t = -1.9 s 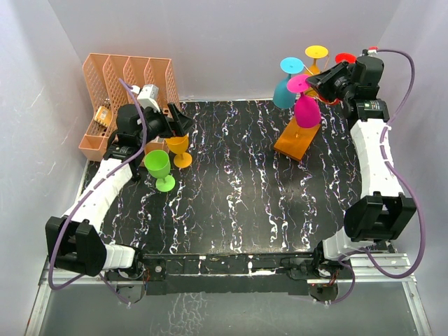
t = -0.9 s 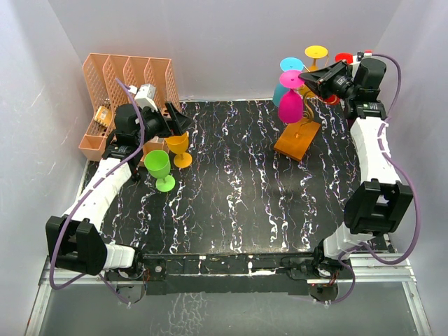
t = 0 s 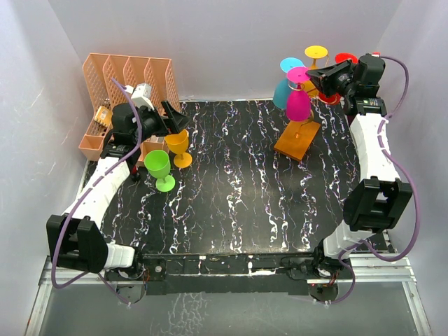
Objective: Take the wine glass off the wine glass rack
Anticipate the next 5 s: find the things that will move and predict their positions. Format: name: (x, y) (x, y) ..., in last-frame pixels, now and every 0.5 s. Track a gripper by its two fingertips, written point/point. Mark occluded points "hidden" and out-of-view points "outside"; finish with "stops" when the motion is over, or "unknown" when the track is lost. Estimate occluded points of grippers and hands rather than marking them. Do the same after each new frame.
magenta wine glass: (298, 97) (293, 111) (285, 134) (274, 159) (270, 161) (265, 152) (257, 153) (253, 158) (247, 162) (229, 172) (183, 201)
robot's left gripper: (171, 120)/(189, 118) (171, 119)/(189, 117) (173, 121)/(190, 118) (197, 136)/(215, 139) (208, 159)/(217, 160) (229, 168)/(227, 162) (236, 167)/(232, 162) (236, 163)/(232, 159) (234, 160)/(234, 160) (225, 172)/(225, 172) (190, 197)/(191, 196)
robot's right gripper: (309, 72)/(309, 74) (320, 78)/(321, 79) (296, 107)/(296, 108) (285, 144)/(285, 145) (285, 141)/(285, 142) (294, 132)/(293, 133) (289, 135)/(288, 135) (284, 141)/(283, 142) (282, 145)/(280, 147) (272, 179)/(271, 186) (282, 169)/(286, 175)

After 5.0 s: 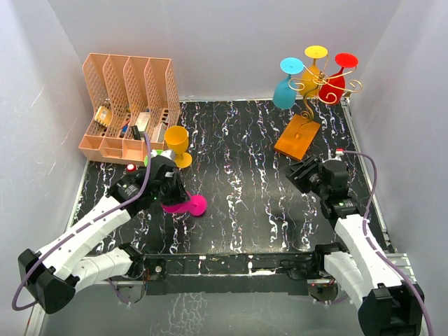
magenta wine glass: (180, 203) (155, 195) (140, 190) stops
blue wine glass: (286, 86) (286, 86) (286, 86) (286, 86) (286, 86) (286, 86) (286, 86) (286, 86) (286, 86) (286, 86) (296, 93)
robot's left gripper: (188, 198)/(189, 198) (161, 195)/(162, 195) (150, 188)/(151, 187) (149, 189)/(151, 189) (140, 188)/(154, 185) (149, 149)/(172, 141) (170, 119)/(190, 118) (178, 134)/(201, 142) (176, 137)/(199, 145) stops
robot's right gripper: (283, 168)/(287, 174) (296, 166)/(303, 171) (299, 165)/(307, 171) (299, 166)/(307, 172) (301, 165)/(310, 171) (299, 165)/(313, 173) (289, 156)/(309, 164) (261, 157)/(282, 160) (250, 137)/(270, 141) (250, 139)/(270, 144) (265, 143)/(285, 151)

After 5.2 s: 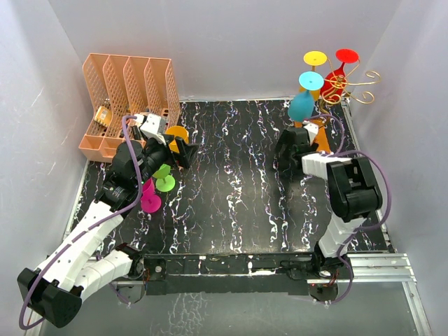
blue wine glass: (305, 99) (307, 102) (307, 102) (307, 102) (307, 102) (306, 102) (305, 101) (310, 101) (314, 101) (309, 93) (306, 92)
robot's right gripper: (279, 149)/(299, 158) (280, 149)/(301, 157) (307, 101)/(332, 112) (318, 75)/(339, 87) (325, 80)/(337, 86) (317, 79)/(328, 84) (317, 80)/(322, 83) (318, 78)/(320, 80) (322, 77)/(323, 79) (319, 70)/(319, 71) (319, 68)/(319, 70)

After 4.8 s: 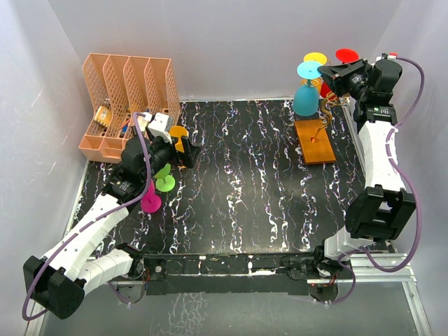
blue wine glass: (307, 91) (304, 93) (313, 94) (310, 103) (274, 146) (257, 162) (243, 157) (242, 155) (242, 153) (240, 155) (236, 155)
robot's left gripper: (179, 139)/(201, 146) (179, 139)/(201, 146) (179, 139)/(201, 146) (179, 139)/(202, 146) (180, 139)/(202, 147) (186, 160)/(202, 156) (209, 170)/(211, 162) (218, 168)/(213, 162) (220, 167)/(211, 160) (222, 162)/(214, 157) (219, 159)/(215, 157)
robot's right gripper: (319, 68)/(319, 69) (318, 70)/(319, 71) (330, 71)/(330, 72) (332, 80)/(332, 82) (289, 126)/(289, 127) (275, 149)/(275, 150) (268, 138)/(267, 139) stops

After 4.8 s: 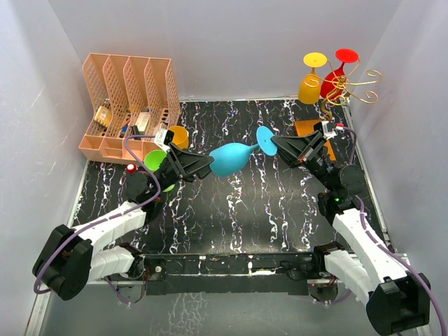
blue wine glass: (239, 155) (232, 155) (226, 163) (206, 167) (192, 166) (190, 163) (193, 161) stops
robot's left gripper: (220, 160)/(214, 157) (218, 157)/(217, 157) (216, 163)/(216, 163) (205, 163)/(206, 163) (198, 164)/(199, 164) (199, 160)/(200, 160) (199, 158)/(202, 159) (195, 144)/(214, 147) (187, 128)/(213, 133) (187, 136)/(211, 141) (186, 131)/(211, 137)
robot's right gripper: (271, 136)/(271, 137) (270, 137)/(269, 138) (273, 145)/(275, 152) (291, 155)/(309, 168) (307, 150)/(328, 165) (303, 154)/(325, 166) (299, 157)/(321, 168) (297, 157)/(320, 169) (300, 154)/(322, 167) (307, 135)/(329, 150) (321, 100)/(346, 116)

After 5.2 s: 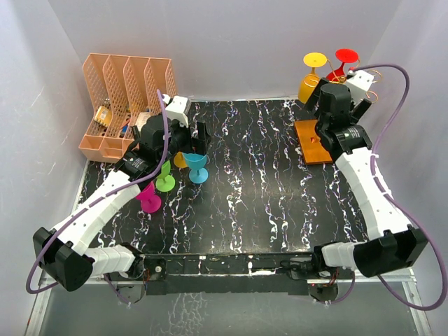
robot's left gripper: (187, 131)/(211, 137) (188, 131)/(213, 137) (190, 132)/(214, 138) (192, 133)/(215, 139) (193, 134)/(217, 140) stops
robot's right gripper: (318, 99)/(345, 113) (325, 95)/(352, 108) (336, 98)/(363, 112) (339, 106)/(367, 120) (326, 102)/(354, 115) (321, 62)/(346, 77) (307, 56)/(324, 70) (312, 60)/(325, 70) (311, 63)/(321, 71) (318, 63)/(323, 66) (319, 60)/(321, 62)

